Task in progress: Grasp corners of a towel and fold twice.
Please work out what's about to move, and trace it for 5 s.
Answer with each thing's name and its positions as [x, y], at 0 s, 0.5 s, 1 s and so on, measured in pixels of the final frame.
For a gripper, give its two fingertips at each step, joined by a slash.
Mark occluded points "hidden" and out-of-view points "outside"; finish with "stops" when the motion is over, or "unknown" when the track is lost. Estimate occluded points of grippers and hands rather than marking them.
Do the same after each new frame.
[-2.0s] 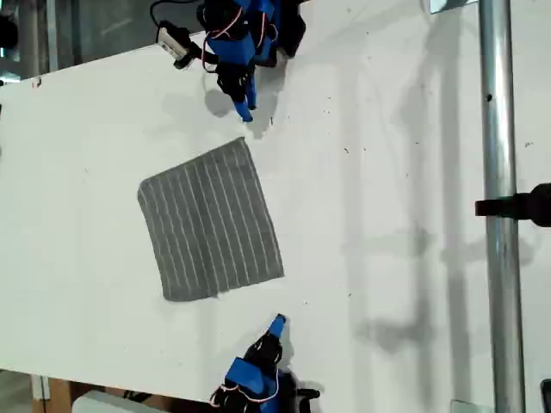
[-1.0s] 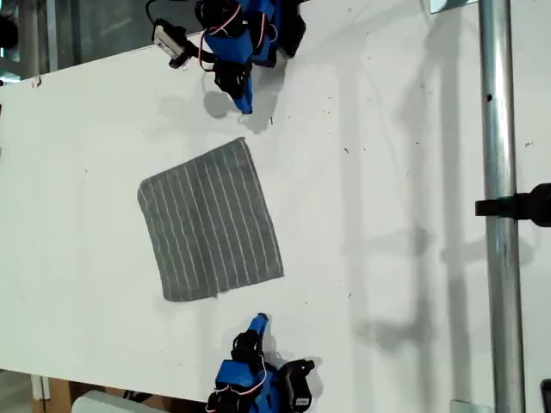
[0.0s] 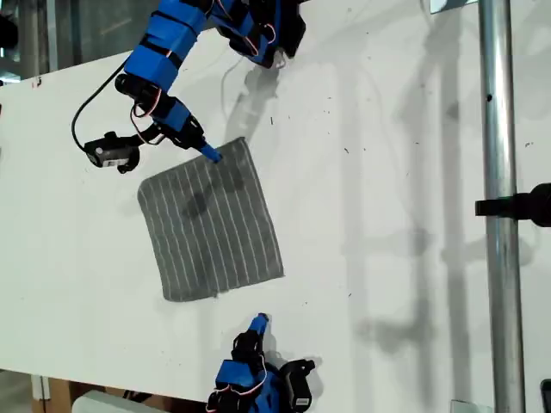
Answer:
gray striped towel: [211, 224] [211, 224] [211, 223] [209, 220] [208, 219] [208, 219] [208, 219] [204, 219] [239, 213] [258, 217] [227, 207]
robot's left gripper: [264, 317]/[264, 316] [264, 318]/[263, 313] [253, 325]/[252, 321] [225, 314]/[226, 305] [212, 286]/[221, 272] [244, 262]/[255, 247] [260, 258]/[272, 243] [260, 258]/[261, 256] [286, 271]/[287, 270] [292, 292]/[293, 292] [217, 278]/[217, 277]
robot's right gripper: [204, 144]/[195, 131] [221, 143]/[204, 121] [227, 148]/[218, 136] [226, 150]/[226, 150] [227, 150]/[227, 150] [227, 150]/[227, 150] [227, 151]/[227, 150] [229, 149]/[228, 149] [252, 141]/[252, 141] [274, 151]/[274, 151] [193, 153]/[193, 152]

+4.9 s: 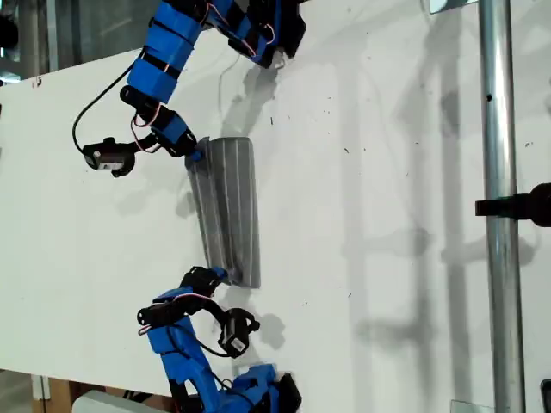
gray striped towel: [226, 206] [227, 211] [230, 212] [232, 213] [234, 213] [234, 214] [235, 216] [241, 155] [250, 161] [252, 166] [252, 167]
robot's left gripper: [224, 278]/[225, 277] [223, 279]/[224, 279] [240, 275]/[241, 274] [239, 291]/[246, 279] [224, 314]/[228, 302] [255, 313]/[255, 312] [258, 313]/[258, 312] [259, 312]/[259, 311] [260, 311]/[260, 310] [262, 311]/[262, 309] [267, 307]/[267, 305]
robot's right gripper: [199, 153]/[199, 153] [210, 152]/[209, 152] [231, 147]/[231, 147] [226, 140]/[216, 122] [215, 107]/[215, 78] [232, 126]/[238, 96] [230, 167]/[234, 155] [225, 112]/[225, 111] [230, 160]/[230, 159] [228, 182]/[231, 166] [217, 123]/[218, 122]

